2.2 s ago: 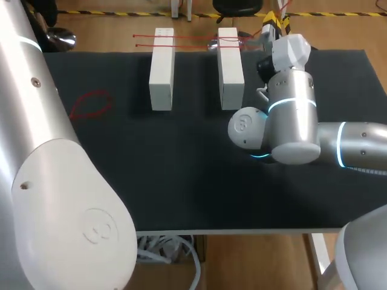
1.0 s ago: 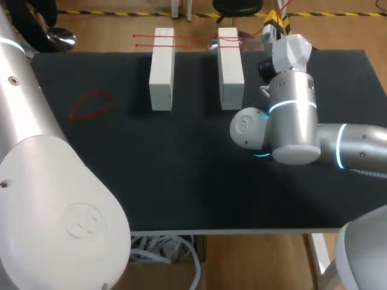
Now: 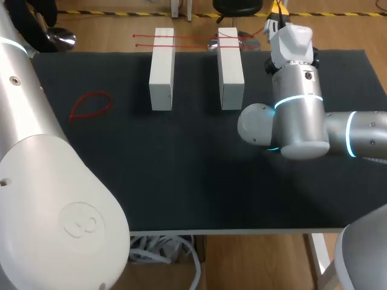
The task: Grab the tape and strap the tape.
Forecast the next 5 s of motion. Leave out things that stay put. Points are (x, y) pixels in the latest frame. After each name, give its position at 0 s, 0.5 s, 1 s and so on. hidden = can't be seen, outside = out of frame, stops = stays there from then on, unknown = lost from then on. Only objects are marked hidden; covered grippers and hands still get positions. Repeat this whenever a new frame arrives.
red zip tie: (261, 29) (264, 28) (263, 28) (259, 27) (259, 26) (259, 25) (254, 24) (248, 23) (243, 21) stops
robot's right gripper: (277, 6) (282, 4) (277, 1) outside outside outside outside outside outside outside outside

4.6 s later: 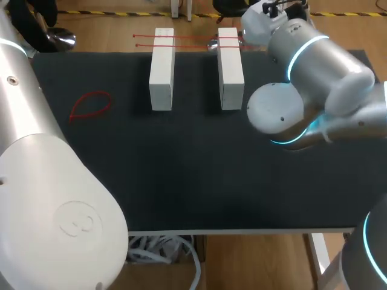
red zip tie: (246, 22) (245, 22) (247, 23) (245, 22) (241, 21) (235, 20) (224, 16) (221, 16) stops

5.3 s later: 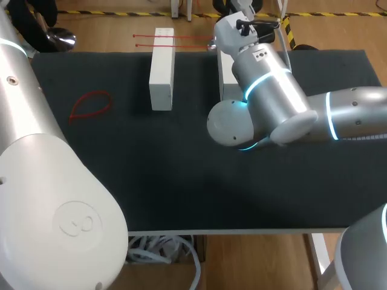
red zip tie: (221, 16) (220, 15) (218, 15) (213, 15) (209, 15) (205, 15) (202, 15) stops

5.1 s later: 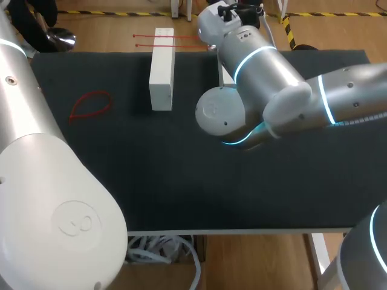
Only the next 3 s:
red zip tie: (199, 16) (201, 15) (202, 15) (214, 15) (232, 15) (217, 20) (174, 38)
robot's left gripper: outside outside outside outside outside outside (124, 16)
robot's right gripper: outside outside outside (226, 3) (229, 5) stops

